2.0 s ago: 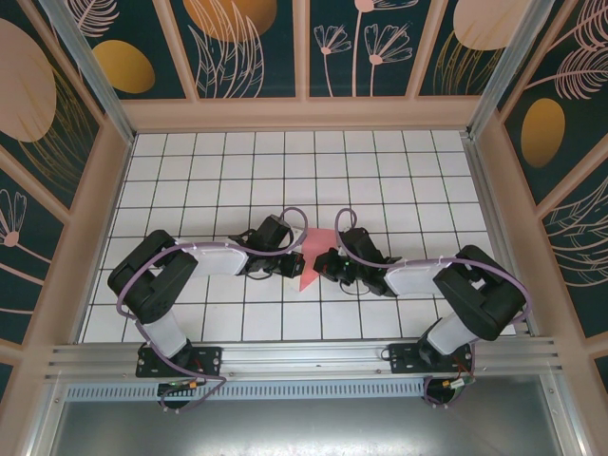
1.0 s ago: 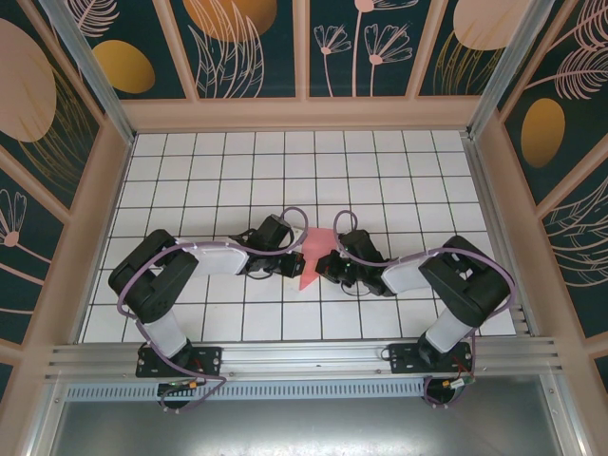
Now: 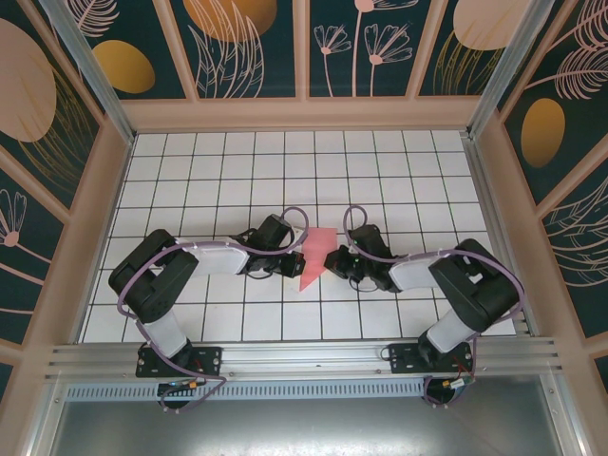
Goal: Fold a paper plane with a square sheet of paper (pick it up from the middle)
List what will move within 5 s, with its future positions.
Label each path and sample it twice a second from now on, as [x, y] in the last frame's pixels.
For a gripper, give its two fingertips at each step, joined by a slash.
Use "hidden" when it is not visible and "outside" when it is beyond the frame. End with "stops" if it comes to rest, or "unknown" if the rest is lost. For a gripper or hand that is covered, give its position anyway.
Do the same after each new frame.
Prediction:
robot's left gripper: [302, 268]/[303, 268] [302, 268]/[303, 268] [302, 268]/[303, 268] [302, 268]/[303, 268] [302, 268]/[303, 268] [302, 268]/[303, 268] [295, 251]/[304, 253] [316, 269]/[318, 270] [310, 280]/[311, 280] [308, 281]/[309, 281] [304, 284]/[305, 284]
robot's right gripper: [325, 263]/[325, 263] [330, 257]/[330, 258] [333, 250]/[334, 250] [334, 254]/[335, 255] [335, 254]/[336, 255] [325, 258]/[326, 259] stops

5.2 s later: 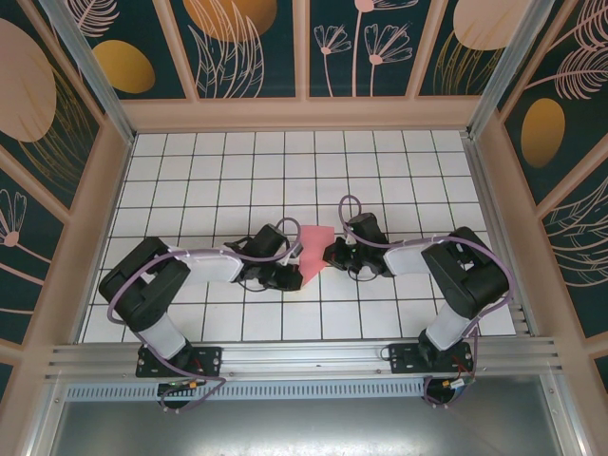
robot's left gripper: [300, 286]/[301, 286] [295, 285]/[297, 285] [309, 276]/[312, 276] [305, 280]/[306, 280] [305, 279]/[306, 279] [304, 279]/[304, 279] [302, 279]/[303, 279] [302, 279]/[302, 279] [302, 279]/[302, 279] [301, 279]/[302, 279] [307, 274]/[310, 274]
robot's right gripper: [324, 258]/[325, 258] [324, 258]/[324, 258] [324, 257]/[324, 258] [322, 247]/[323, 248] [310, 266]/[311, 266] [321, 256]/[321, 257] [328, 243]/[329, 244] [324, 260]/[325, 261] [327, 250]/[327, 250] [315, 263]/[315, 263] [315, 263]/[315, 263]

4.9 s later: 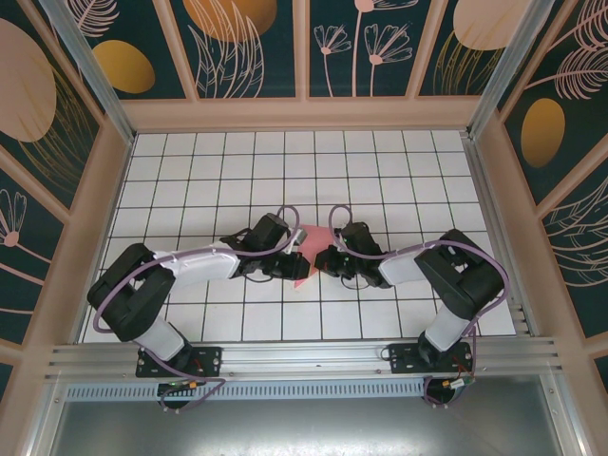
robot's left gripper: [306, 272]/[309, 273] [299, 286]/[301, 286] [293, 275]/[295, 275] [301, 261]/[303, 261] [299, 260]/[301, 260] [297, 257]/[306, 258] [298, 268]/[313, 270] [296, 266]/[313, 269] [297, 270]/[315, 273] [294, 274]/[311, 277] [294, 275]/[310, 278]
robot's right gripper: [315, 263]/[315, 263] [315, 263]/[316, 263] [315, 259]/[317, 260] [332, 245]/[340, 251] [323, 250]/[332, 257] [316, 246]/[322, 250] [317, 236]/[322, 239] stops

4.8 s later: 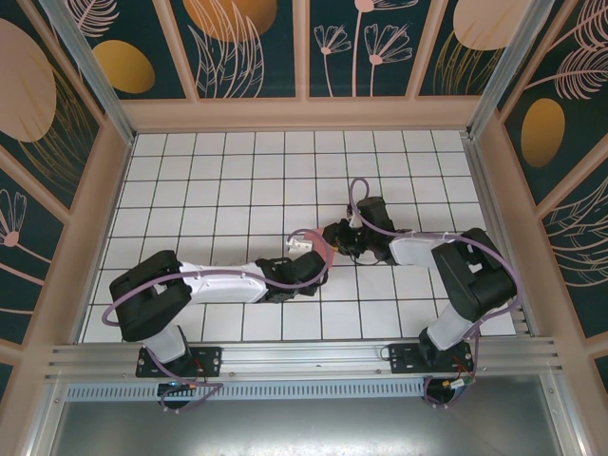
pink folded paper sheet: [316, 256] [316, 256] [316, 256] [318, 256] [323, 258] [325, 259] [326, 260] [329, 261] [330, 261] stops
robot's left gripper: [296, 273]/[312, 276] [296, 275]/[309, 278] [299, 276]/[305, 277] [305, 277]/[306, 278] [309, 277]/[311, 277] [315, 276]/[316, 276] [314, 281]/[315, 282] [317, 282]/[318, 282] [318, 282]/[319, 282] [320, 280]/[321, 280] [321, 278]/[322, 277]
robot's right gripper: [321, 237]/[325, 241] [320, 237]/[324, 241] [320, 237]/[324, 241] [329, 226]/[340, 233] [333, 248]/[339, 251] [325, 254]/[327, 256] [326, 256]/[328, 257] [328, 258]/[330, 259] [328, 261]/[330, 263] [332, 261]/[334, 263] [334, 261]/[336, 262]

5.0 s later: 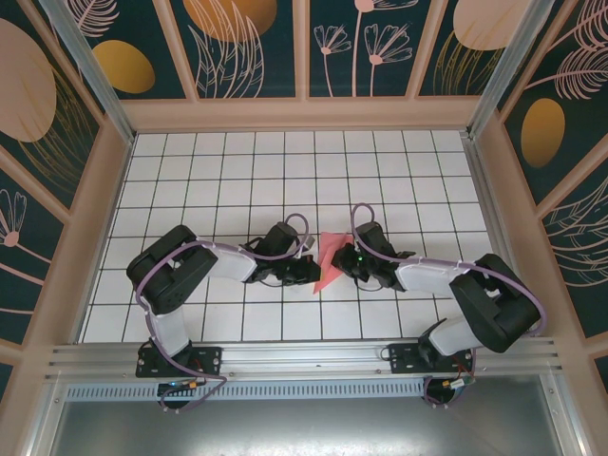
robot's right gripper: [334, 260]/[336, 262] [327, 256]/[329, 258] [329, 253]/[331, 255] [326, 254]/[329, 255] [326, 253]/[328, 255] [326, 254]/[328, 256] [325, 253]/[328, 255] [324, 249]/[327, 251] [321, 251]/[323, 253] stops

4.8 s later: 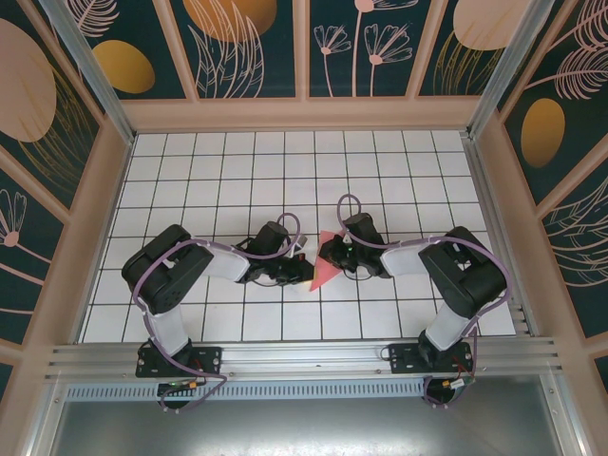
robot's left gripper: [316, 278]/[316, 278] [314, 282]/[315, 281] [311, 285]/[314, 284] [313, 282]/[313, 282] [312, 285]/[313, 285] [310, 288]/[311, 287] [310, 273]/[312, 272] [321, 276]/[323, 276] [316, 287]/[317, 287] [302, 297]/[303, 297] [321, 268]/[323, 268]

